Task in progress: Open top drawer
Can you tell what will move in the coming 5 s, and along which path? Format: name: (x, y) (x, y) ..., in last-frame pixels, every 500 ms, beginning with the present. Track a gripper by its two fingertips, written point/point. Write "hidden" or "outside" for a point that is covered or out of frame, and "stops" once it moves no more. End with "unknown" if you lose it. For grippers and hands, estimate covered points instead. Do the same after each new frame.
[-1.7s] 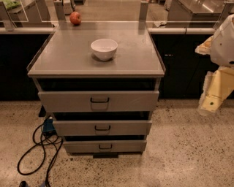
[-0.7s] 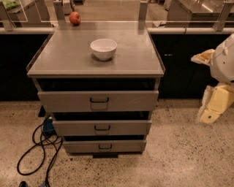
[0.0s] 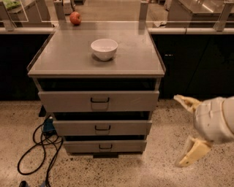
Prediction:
white gripper with yellow fingers: (174, 97)/(177, 165) (140, 124)/(144, 180) (129, 133)/(133, 186) (134, 127)/(131, 179) (144, 117)/(138, 168) (155, 104)/(149, 156) (167, 92)/(160, 143) (157, 80)/(152, 127) (143, 81)/(141, 127) (130, 88)/(131, 132) (124, 94)/(125, 138)

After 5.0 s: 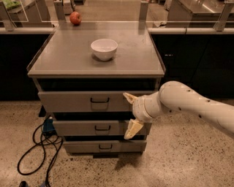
gray top drawer: (99, 96) (99, 96) (99, 96) (99, 96) (99, 96) (99, 96) (99, 96) (98, 97) (98, 98) (98, 99) (98, 101)
white gripper with yellow fingers: (124, 94)/(125, 138) (136, 90)/(135, 133) (148, 85)/(144, 127) (146, 85)/(142, 123) (144, 85)/(140, 120) (142, 85)/(138, 116) (140, 88)/(137, 109) (138, 92)/(137, 104) (138, 94)/(137, 105) (139, 95)/(138, 106) (140, 97)/(139, 109)

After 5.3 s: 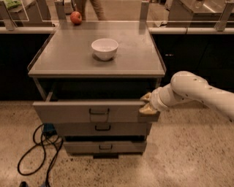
gray top drawer: (98, 102) (98, 103) (98, 104) (97, 106) (97, 106) (97, 107) (97, 108) (96, 111) (96, 112) (96, 113) (96, 115)
white gripper with yellow fingers: (140, 99)/(139, 111) (141, 102)/(140, 113) (141, 104)/(141, 115) (141, 106)/(141, 118) (142, 107)/(142, 119) (143, 109)/(143, 121) (143, 111)/(143, 122) (146, 115)/(145, 125) (146, 117)/(146, 127) (147, 120)/(147, 129) (148, 123)/(148, 133)

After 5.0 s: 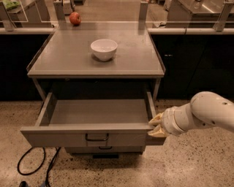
gray top drawer: (96, 115) (96, 117) (96, 118) (96, 119) (96, 119) (95, 121) (95, 122) (95, 122) (95, 123) stops
white gripper with yellow fingers: (148, 123)/(148, 133) (150, 127)/(150, 137) (151, 129)/(151, 139) (152, 130)/(151, 141) (152, 132)/(152, 142) (153, 134)/(152, 145) (153, 136)/(153, 147) (154, 137)/(154, 148) (155, 138)/(155, 149) (155, 140)/(155, 152) (156, 142)/(156, 154)

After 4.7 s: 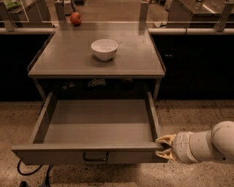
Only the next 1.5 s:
white gripper with yellow fingers: (155, 141)/(155, 152) (156, 143)/(156, 154) (157, 144)/(157, 156) (157, 145)/(157, 157)

